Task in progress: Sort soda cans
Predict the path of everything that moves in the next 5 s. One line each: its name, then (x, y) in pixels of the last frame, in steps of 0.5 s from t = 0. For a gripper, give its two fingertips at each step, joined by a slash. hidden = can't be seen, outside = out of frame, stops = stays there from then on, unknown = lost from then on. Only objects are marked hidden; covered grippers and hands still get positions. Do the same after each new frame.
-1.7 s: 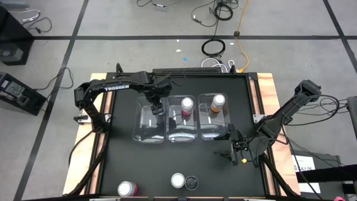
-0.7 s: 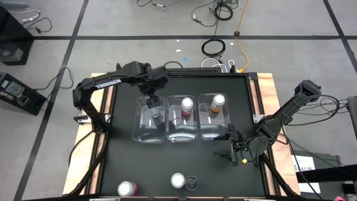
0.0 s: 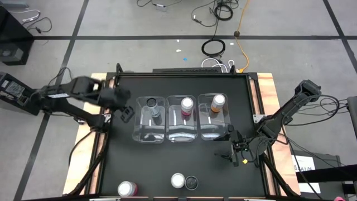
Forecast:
left gripper: (131, 120)/(132, 107) (131, 138)/(136, 124) (133, 148)/(140, 134) (136, 150)/(143, 137) (136, 151)/(143, 138) (136, 155)/(144, 143) (126, 172)/(139, 161) (119, 188)/(135, 179) (118, 194)/(135, 184) (119, 195)/(136, 185) (120, 196)/(137, 186)
right gripper: (214, 154)/(214, 140) (215, 157)/(214, 143) (216, 159)/(214, 144) (216, 160)/(214, 145) (216, 160)/(214, 145) (217, 162)/(214, 147) stops

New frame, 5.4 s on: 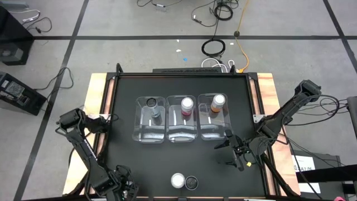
red and white soda can: (128, 189) hidden (128, 158) (158, 125) (171, 111) (173, 108) stops
left gripper: (120, 196)/(137, 186) (122, 193)/(133, 186) (124, 164)/(134, 155) (153, 131)/(159, 120) (170, 118)/(170, 106) (173, 114)/(173, 103) (175, 113)/(175, 102) (176, 114)/(175, 102) (176, 114)/(175, 102) (176, 116)/(175, 100) (176, 113)/(175, 97)
right gripper: (218, 162)/(214, 149) (218, 162)/(214, 149) (218, 162)/(214, 149) (217, 161)/(214, 147) (214, 154)/(214, 140) (213, 152)/(214, 138) stops

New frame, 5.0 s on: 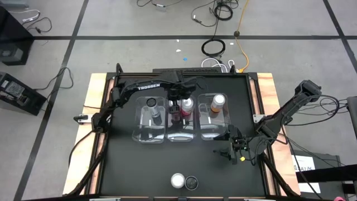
left gripper: (176, 113)/(175, 97) (176, 107)/(174, 92) (172, 126)/(174, 109) (180, 148)/(183, 131) (166, 155)/(167, 138) (144, 159)/(148, 142) (130, 160)/(138, 144) (127, 163)/(135, 147) stops
right gripper: (213, 151)/(213, 138) (213, 151)/(213, 138) (213, 151)/(213, 138) (213, 151)/(213, 138) (204, 150)/(206, 134) (183, 156)/(188, 140) (167, 166)/(172, 149) (168, 174)/(171, 157) (182, 182)/(180, 166) (194, 194)/(189, 179) (189, 193)/(185, 180)

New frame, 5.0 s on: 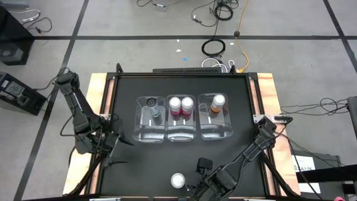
right gripper: (189, 193)/(185, 180) (189, 192)/(183, 179) (190, 191)/(183, 178) (191, 188)/(184, 177) (188, 174)/(182, 163) (179, 158)/(175, 147) (166, 137)/(165, 126) (158, 123)/(158, 112) (156, 125)/(156, 113) (155, 127)/(155, 116) (155, 130)/(154, 114)

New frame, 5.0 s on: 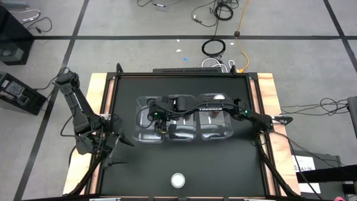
right gripper: (155, 130)/(154, 114) (155, 126)/(155, 111) (165, 144)/(163, 128) (176, 162)/(171, 146) (181, 176)/(175, 161) (183, 183)/(175, 168) (183, 187)/(175, 172) (179, 190)/(171, 176) (177, 190)/(170, 177) (176, 189)/(170, 177) (182, 180)/(177, 170)

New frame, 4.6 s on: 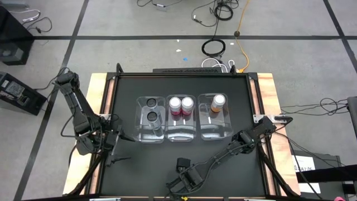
orange and white soda can: (218, 103) (218, 103) (218, 103) (218, 103) (218, 103) (218, 104) (219, 107) (218, 122) (210, 124) stops
left gripper: (131, 158)/(136, 141) (131, 158)/(136, 140) (133, 153)/(137, 136) (138, 146)/(139, 129) (142, 139)/(140, 124) (143, 136)/(140, 122) stops
right gripper: (176, 188)/(170, 178) (184, 179)/(178, 168) (188, 160)/(183, 149) (189, 137)/(187, 126) (206, 122)/(205, 111) (205, 116)/(204, 105) (204, 114)/(203, 103) (203, 113)/(202, 102) stops

